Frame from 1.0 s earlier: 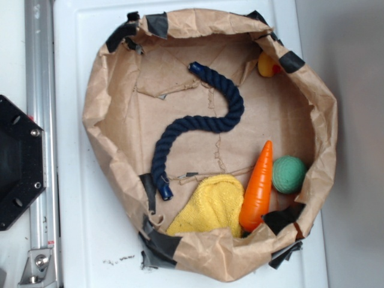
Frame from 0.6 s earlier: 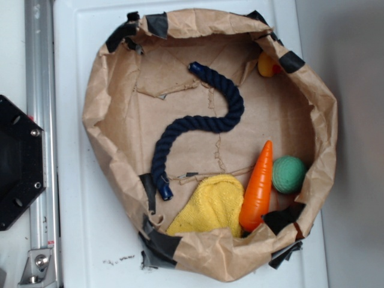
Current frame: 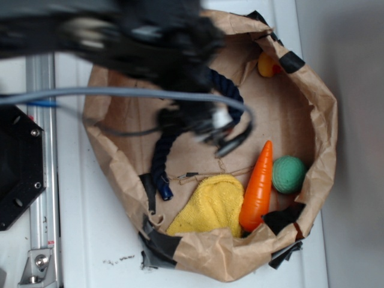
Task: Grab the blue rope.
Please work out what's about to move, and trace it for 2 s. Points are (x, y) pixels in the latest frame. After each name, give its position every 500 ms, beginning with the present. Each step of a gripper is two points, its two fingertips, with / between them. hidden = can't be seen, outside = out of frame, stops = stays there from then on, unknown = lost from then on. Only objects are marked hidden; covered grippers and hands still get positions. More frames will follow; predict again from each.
dark blue rope: (197, 123) (197, 123) (196, 121) (193, 117) (191, 116)
black robot gripper: (165, 114)/(207, 81) (202, 99)/(246, 76) (207, 97)/(246, 81) (220, 94)/(234, 86) (214, 93)/(229, 84)

